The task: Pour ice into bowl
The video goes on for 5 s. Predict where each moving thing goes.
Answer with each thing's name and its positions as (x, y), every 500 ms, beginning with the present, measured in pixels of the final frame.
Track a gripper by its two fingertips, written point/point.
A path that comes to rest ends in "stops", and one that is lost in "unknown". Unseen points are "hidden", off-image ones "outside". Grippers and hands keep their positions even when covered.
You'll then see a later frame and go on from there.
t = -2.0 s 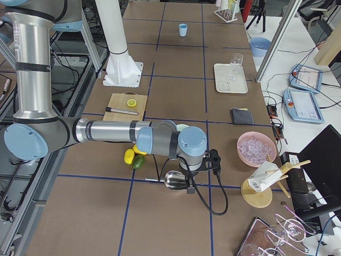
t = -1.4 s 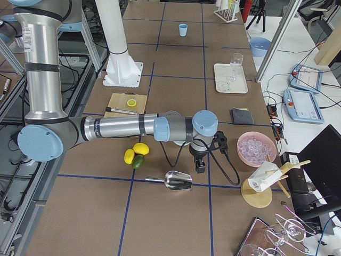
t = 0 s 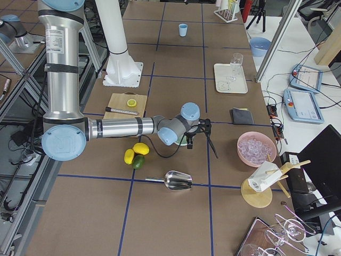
light green bowl: (182, 133) (182, 133) (182, 133) (180, 125) hidden hidden (184, 64) (183, 57) stops
robot's left gripper: outside/(187, 4) (187, 2)/(186, 6) (187, 2)/(186, 7) (184, 5)/(183, 9) (179, 10)/(178, 13) (174, 19)/(175, 22) (174, 23)/(174, 27) (177, 25)/(177, 30) (179, 24)/(180, 29) (180, 23)/(181, 29) (181, 26)/(181, 31)
robot's right gripper: (189, 131)/(189, 146) (184, 138)/(184, 150) (181, 143)/(181, 145) (178, 134)/(178, 135) (183, 113)/(183, 114) (186, 87)/(186, 88) (180, 70)/(180, 71) (178, 62)/(178, 62) (180, 60)/(180, 60) (181, 61)/(181, 62) (182, 60)/(180, 64)

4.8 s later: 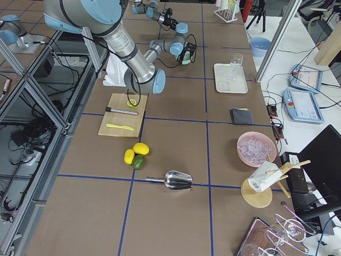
light blue cup: hidden hidden hidden hidden hidden hidden hidden (186, 24) (186, 28) (186, 31) (186, 34)
robot's left gripper: (180, 25)/(181, 30) (181, 27)/(181, 33) (181, 29)/(182, 35) (183, 26)/(184, 32) (184, 27)/(184, 32) (185, 28)/(185, 32) (187, 23)/(187, 28) (188, 21)/(187, 27) (189, 26)/(188, 32) (189, 29)/(187, 36) (190, 33)/(187, 41)
robot's right gripper: (181, 62)/(181, 63) (183, 57)/(179, 65) (183, 55)/(179, 64) (184, 54)/(180, 63) (184, 53)/(180, 61) (190, 54)/(185, 63) (194, 64)/(190, 74) (193, 74)/(190, 84) (189, 81)/(185, 91) (186, 85)/(183, 96) (186, 84)/(183, 96)

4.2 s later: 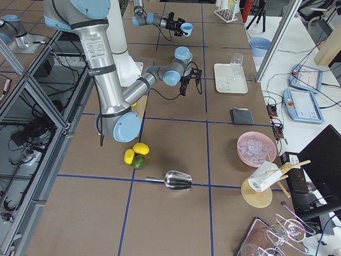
light blue cup: (186, 29) (186, 32) (186, 36) (186, 37) (185, 37) (185, 36) (185, 35) (185, 35) (185, 34) (182, 33) (179, 34)
robot's left gripper: (189, 27)/(187, 34) (189, 30)/(187, 38) (190, 34)/(187, 42) (189, 34)/(187, 41) (188, 34)/(187, 40) (188, 34)/(187, 39) (188, 33)/(187, 38) (188, 33)/(187, 37) (188, 31)/(187, 37) (186, 28)/(185, 36) (182, 29)/(181, 38)
robot's right gripper: (187, 84)/(184, 95) (186, 85)/(183, 96) (186, 84)/(183, 95) (186, 83)/(183, 94) (186, 83)/(183, 94) (186, 82)/(183, 93) (187, 82)/(183, 93) (187, 80)/(184, 91) (187, 78)/(184, 89) stops

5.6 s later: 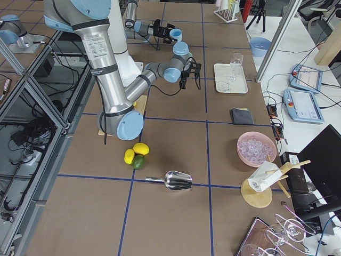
light blue cup: (176, 35) (175, 35) (174, 34) (174, 33) (175, 26) (177, 18) (178, 14) (177, 16) (177, 20) stops
robot's left gripper: (179, 32)/(177, 40) (176, 34)/(174, 39) (175, 34)/(173, 38) (176, 32)/(174, 36) (178, 24)/(176, 28) (180, 14)/(178, 18) (180, 11)/(179, 15) (180, 14)/(178, 19) (180, 18)/(178, 25) (180, 21)/(178, 27) (180, 23)/(178, 27)

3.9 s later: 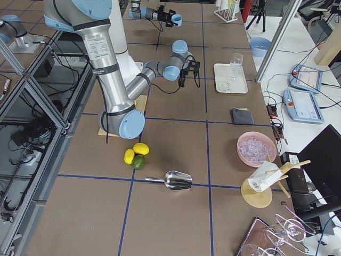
light blue cup: (177, 20) (178, 21) (179, 22) (179, 23) (183, 25) (186, 26) (187, 28) stops
robot's left gripper: (180, 18)/(178, 24) (180, 21)/(178, 27) (179, 23)/(178, 27) (181, 22)/(180, 25) (185, 23)/(184, 27) (188, 25)/(187, 30) (188, 28)/(188, 32) (190, 28)/(189, 32) (190, 26)/(189, 32) (191, 25)/(190, 31) (191, 21)/(190, 28)

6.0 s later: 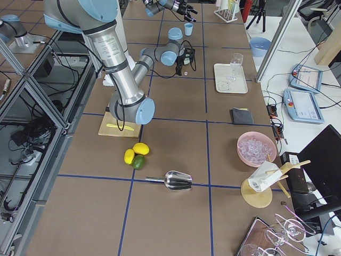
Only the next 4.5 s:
light green bowl: (184, 58) (184, 58) (184, 58) (184, 58) (184, 57) (185, 56) (186, 55) (189, 59) (195, 80) (193, 107)
robot's left gripper: (197, 13)/(196, 21) (199, 13)/(197, 21) (200, 12)/(198, 21) (201, 8)/(200, 16) (204, 4)/(202, 12) (204, 0)/(203, 8) outside/(201, 2) outside/(196, 0) outside/(193, 1) outside/(192, 1)
robot's right gripper: (182, 65)/(180, 75) (184, 60)/(182, 69) (187, 57)/(185, 65) (185, 58)/(183, 66) (183, 62)/(182, 66) (183, 61)/(183, 62) (184, 56)/(184, 57) (189, 66)/(189, 66) (197, 89)/(197, 89) (193, 115)/(194, 116)

